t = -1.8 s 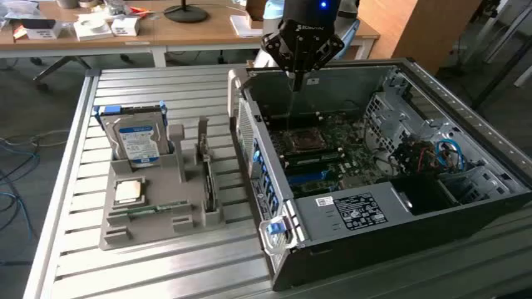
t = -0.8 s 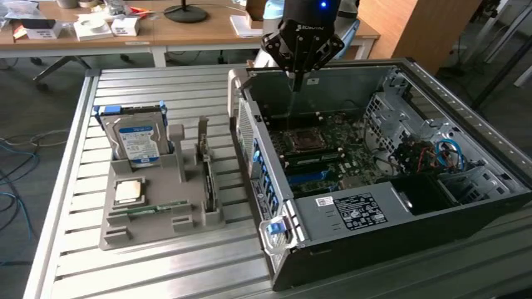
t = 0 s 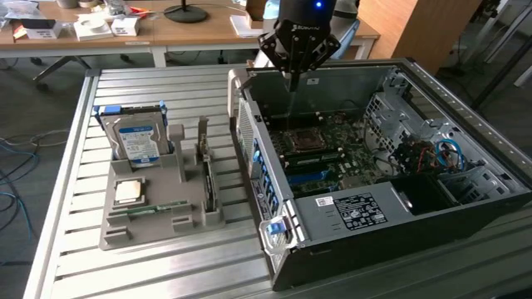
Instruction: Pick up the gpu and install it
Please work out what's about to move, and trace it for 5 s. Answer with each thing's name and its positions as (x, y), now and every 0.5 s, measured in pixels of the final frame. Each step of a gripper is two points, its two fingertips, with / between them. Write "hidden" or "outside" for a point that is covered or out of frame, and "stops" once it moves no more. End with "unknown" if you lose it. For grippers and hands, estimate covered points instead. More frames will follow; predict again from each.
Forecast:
gripper: (291, 88)/(291, 88) (283, 89)/(283, 89) (274, 90)/(274, 90) (264, 91)/(264, 91) (255, 92)/(255, 92) (245, 94)/(245, 94) (235, 95)/(234, 95) (225, 96)/(224, 96) (217, 97)/(216, 97) (210, 98)/(209, 98) (207, 99)/(207, 99)

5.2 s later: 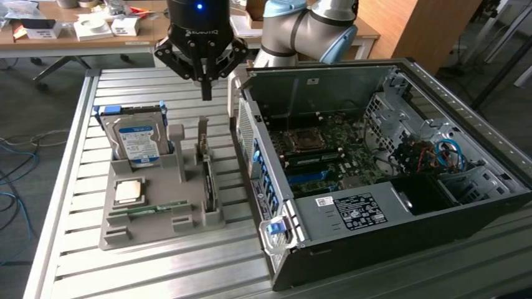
gripper: (207, 99)/(207, 99) (208, 101)/(207, 101) (208, 105)/(208, 105) (209, 110)/(208, 110) (208, 113)/(208, 113) (206, 115)/(206, 115) (206, 116)/(206, 116) stops

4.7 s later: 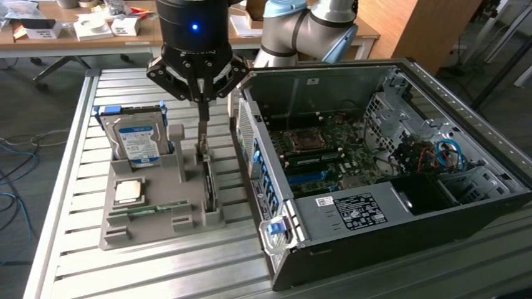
gripper: (205, 119)/(205, 119) (205, 120)/(205, 120) (205, 120)/(205, 120) (205, 120)/(205, 120) (205, 120)/(205, 120) (212, 119)/(198, 120) (216, 119)/(194, 121) (216, 123)/(195, 124) (216, 127)/(195, 129) (216, 130)/(196, 132) (216, 133)/(196, 134)

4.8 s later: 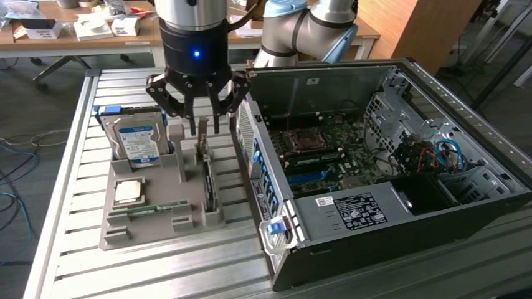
gripper: (216, 132)/(196, 133) (217, 134)/(196, 136) (217, 138)/(197, 140) (217, 142)/(197, 144) (217, 145)/(198, 147) (217, 148)/(198, 150) (217, 152)/(198, 154) (218, 155)/(199, 157) (218, 156)/(199, 158) (218, 158)/(199, 160) (218, 161)/(200, 163)

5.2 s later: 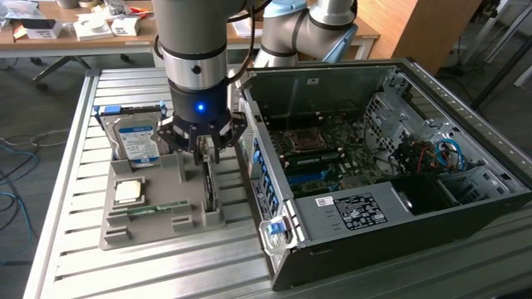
gripper: (218, 161)/(200, 163) (218, 162)/(200, 164) (218, 163)/(200, 165) (218, 166)/(200, 168) (219, 168)/(201, 170) (219, 169)/(201, 171) (219, 169)/(202, 171) (219, 171)/(202, 173) (220, 174)/(202, 176) stops

